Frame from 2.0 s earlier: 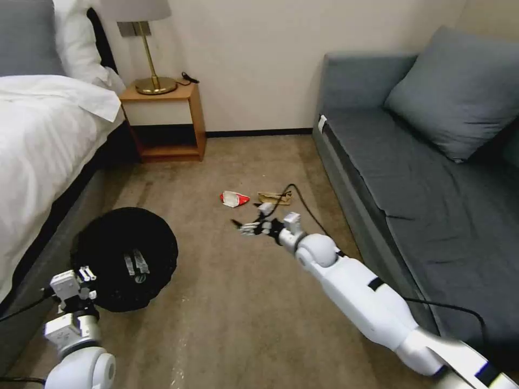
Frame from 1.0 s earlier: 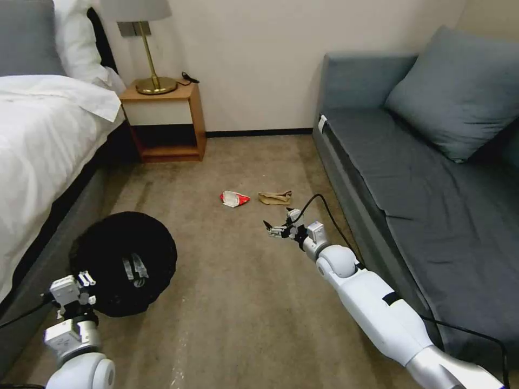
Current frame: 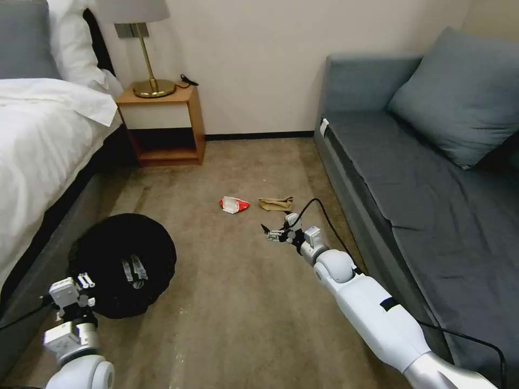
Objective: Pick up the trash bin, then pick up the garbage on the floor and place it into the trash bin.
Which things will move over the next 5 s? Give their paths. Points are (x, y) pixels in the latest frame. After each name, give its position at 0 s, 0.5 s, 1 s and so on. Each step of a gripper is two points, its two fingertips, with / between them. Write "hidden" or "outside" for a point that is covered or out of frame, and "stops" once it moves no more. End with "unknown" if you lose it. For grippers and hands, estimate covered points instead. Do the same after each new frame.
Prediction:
trash bin with black liner: (122, 266) (122, 268) (122, 268) (123, 268) (123, 268) (124, 268) (122, 266) (120, 267) (116, 270) (115, 271) (114, 274)
red and white wrapper: (234, 205) (233, 210) (232, 220) (232, 231) (231, 244) (230, 261) (229, 276) stops
crumpled brown paper bag: (276, 204) (277, 210) (277, 220) (278, 231) (280, 244) (282, 262) (284, 277) stops
robot's right gripper: (285, 212)/(262, 225) (285, 213)/(262, 226) (285, 215)/(262, 228) (283, 215)/(260, 229) (282, 215)/(260, 228) (282, 216)/(259, 229) (278, 217)/(256, 231) (264, 211)/(245, 230) (239, 218)/(227, 241) (226, 248)/(217, 273) (239, 259)/(231, 283)

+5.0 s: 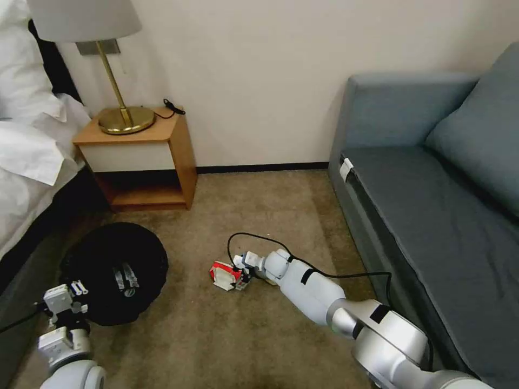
red and white wrapper: (229, 276) (229, 276) (226, 276) (223, 276) (220, 276) (204, 243) (189, 210) (143, 249) (111, 277) (136, 263) (138, 271)
robot's left gripper: (68, 269)/(70, 268) (71, 267)/(73, 267) (70, 269)/(73, 268) (71, 269)/(74, 268) (69, 270)/(72, 269) (67, 270)/(69, 269) (72, 267)/(75, 266) (76, 266)/(78, 265) (78, 265)/(80, 264) (80, 267)/(83, 266) (76, 266)/(78, 265)
robot's right gripper: (239, 259)/(231, 283) (239, 261)/(230, 286) (236, 270)/(231, 287) (233, 281)/(232, 284) (229, 281)/(229, 281) (220, 247)/(220, 247) (200, 221)/(200, 221) (129, 253)/(129, 253) (133, 280)/(133, 280) (147, 268)/(143, 273) (160, 252)/(148, 276)

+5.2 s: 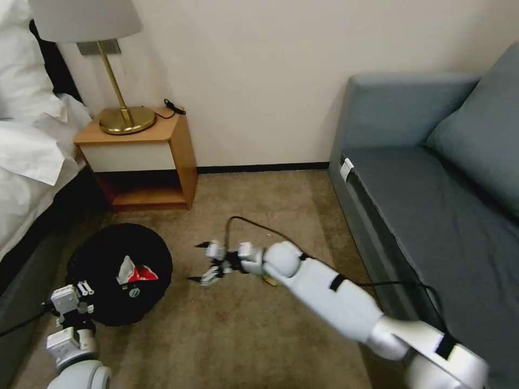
trash bin with black liner: (120, 274) (121, 276) (123, 276) (123, 276) (123, 277) (121, 278) (123, 276) (125, 275) (128, 274) stops
red and white wrapper: (136, 271) (137, 272) (138, 272) (139, 273) (139, 273) (137, 274) (139, 272) (142, 271) (145, 269) (148, 267) (149, 266)
crumpled brown paper bag: (284, 277) (284, 277) (284, 277) (284, 277) (283, 277) (268, 272) (206, 252) (164, 246) (152, 261) (140, 275) (136, 283)
robot's left gripper: (74, 269)/(77, 268) (75, 271)/(78, 270) (77, 269)/(80, 268) (77, 272)/(80, 271) (77, 271)/(80, 270) (74, 272)/(77, 271) (74, 272)/(77, 271) (81, 266)/(83, 265) (84, 265)/(87, 264) (87, 266)/(90, 265) (89, 267)/(92, 266)
robot's right gripper: (189, 247)/(180, 277) (252, 254)/(247, 282) (274, 264)/(269, 290) (285, 266)/(279, 287) (285, 276)/(282, 286) (279, 275)/(279, 275) (233, 250)/(233, 250) (144, 249)/(144, 249) (140, 260)/(140, 261) (144, 259)/(136, 269) (152, 239)/(131, 264)

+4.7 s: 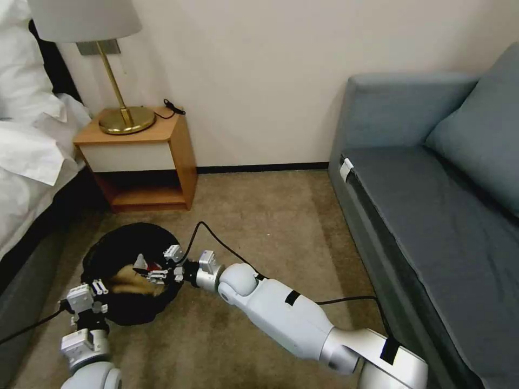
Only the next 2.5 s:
trash bin with black liner: (132, 274) (129, 271) (125, 264) (126, 274) stops
crumpled brown paper bag: (135, 281) (137, 285) (138, 273) (138, 273) (135, 267) (135, 267)
robot's left gripper: (89, 267)/(92, 266) (84, 268)/(87, 267) (86, 282)/(87, 280) (88, 296)/(94, 287) (52, 298)/(80, 272) (36, 249)/(84, 231)
robot's right gripper: (149, 253)/(135, 270) (161, 211)/(136, 235) (228, 185)/(204, 198) (232, 197)/(208, 210) (236, 206)/(211, 217) (257, 203)/(231, 210)

